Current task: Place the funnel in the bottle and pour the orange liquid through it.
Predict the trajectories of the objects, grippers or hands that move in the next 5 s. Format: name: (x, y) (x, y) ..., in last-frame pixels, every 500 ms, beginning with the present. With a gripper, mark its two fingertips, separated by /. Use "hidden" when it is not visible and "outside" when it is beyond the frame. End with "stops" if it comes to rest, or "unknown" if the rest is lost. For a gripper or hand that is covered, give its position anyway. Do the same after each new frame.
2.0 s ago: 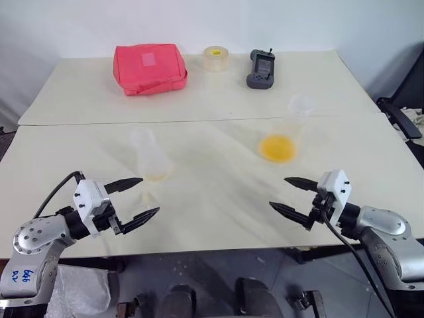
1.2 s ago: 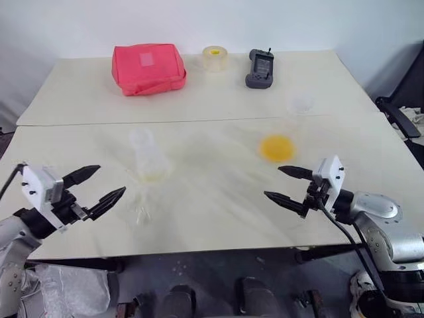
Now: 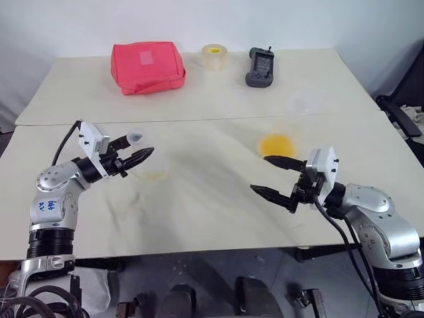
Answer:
small frosted conical bottle: (148, 156) (197, 146) (207, 154) stops
clear funnel: (144, 211) (144, 211) (144, 211) (144, 211) (144, 211) (143, 210) (139, 208) (136, 202) (149, 155) (168, 121) (191, 104)
left gripper: (142, 135)/(154, 148) (196, 125)/(203, 142) (209, 132)/(217, 156) (183, 128)/(193, 153) (127, 161)/(145, 185) (104, 184)/(127, 208) (117, 188)/(134, 210) (129, 193)/(131, 195) (138, 143)/(141, 146) (158, 112)/(161, 115) (183, 100)/(186, 102)
right gripper: (263, 158)/(250, 185) (264, 152)/(251, 180) (272, 158)/(256, 186) (272, 160)/(256, 187) (256, 173)/(246, 204) (233, 186)/(229, 220) (223, 188)/(219, 222) (227, 179)/(220, 213) (235, 157)/(227, 192) (251, 146)/(239, 180) (269, 141)/(254, 173)

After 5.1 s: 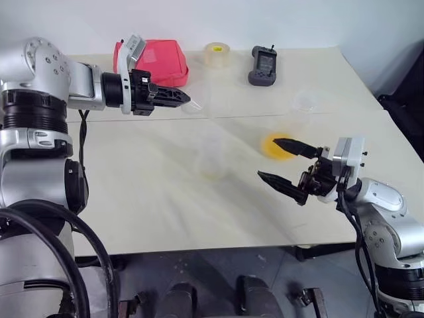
clear funnel: (196, 100) (205, 114) (200, 116) (210, 127) (212, 128) (219, 127) (215, 129) (210, 129) (208, 129) stops
large clear conical flask: (286, 133) (286, 133) (286, 133) (286, 133) (288, 132) (295, 131) (292, 131) (288, 131) (285, 131) (283, 132) (282, 116)
left gripper: (188, 97)/(191, 100) (198, 112)/(201, 115) (192, 112)/(195, 115) (197, 115)/(202, 116) (177, 102)/(190, 101) (150, 105)/(159, 126) (150, 123)/(156, 154) (141, 130)/(149, 157) (139, 134)/(148, 161) (137, 139)/(147, 164) (135, 137)/(145, 163)
right gripper: (272, 140)/(257, 172) (281, 158)/(264, 189) (281, 158)/(263, 188) (282, 155)/(263, 185) (300, 151)/(277, 177) (333, 138)/(299, 156) (339, 123)/(304, 135) (317, 109)/(288, 119) (306, 106)/(281, 114) (296, 104)/(275, 110) (290, 87)/(267, 95)

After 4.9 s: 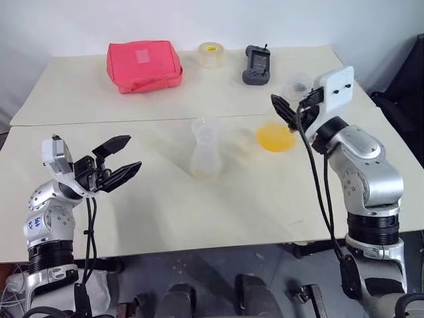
large clear conical flask: (284, 117) (276, 112) (263, 107) (262, 85) (254, 72) (246, 72) (239, 67) stops
left gripper: (131, 136)/(142, 162) (149, 140)/(157, 167) (158, 145)/(164, 172) (158, 143)/(165, 170) (161, 140)/(167, 169) (161, 140)/(167, 170) (164, 134)/(170, 162) (160, 134)/(166, 162) (157, 127)/(164, 156) stops
right gripper: (295, 87)/(271, 94) (270, 89)/(250, 99) (238, 79)/(231, 101) (234, 68)/(227, 94) (220, 65)/(219, 92) (211, 75)/(213, 99) (201, 72)/(205, 96) (198, 76)/(203, 99) (199, 79)/(204, 102) stops

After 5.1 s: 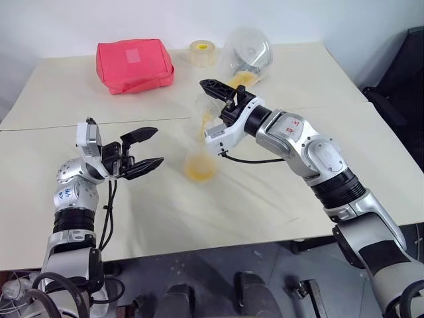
large clear conical flask: (237, 68) (238, 67) (238, 66) (237, 66) (235, 64) (231, 60) (231, 65) (240, 79) (283, 103) (281, 134) (282, 135)
left gripper: (158, 129)/(164, 158) (159, 131)/(165, 160) (156, 133)/(162, 161) (151, 134)/(157, 162) (151, 134)/(157, 162) (153, 134)/(159, 163) (160, 134)/(166, 162) (164, 131)/(170, 159) (164, 128)/(170, 156) (163, 131)/(171, 158) (159, 131)/(170, 154)
right gripper: (199, 82)/(205, 105) (200, 81)/(206, 104) (199, 81)/(205, 104) (198, 82)/(205, 105) (196, 81)/(204, 104) (192, 77)/(200, 101) (192, 76)/(199, 100) (214, 61)/(209, 89) (298, 67)/(275, 71) (301, 100)/(279, 105) (302, 100)/(275, 113)

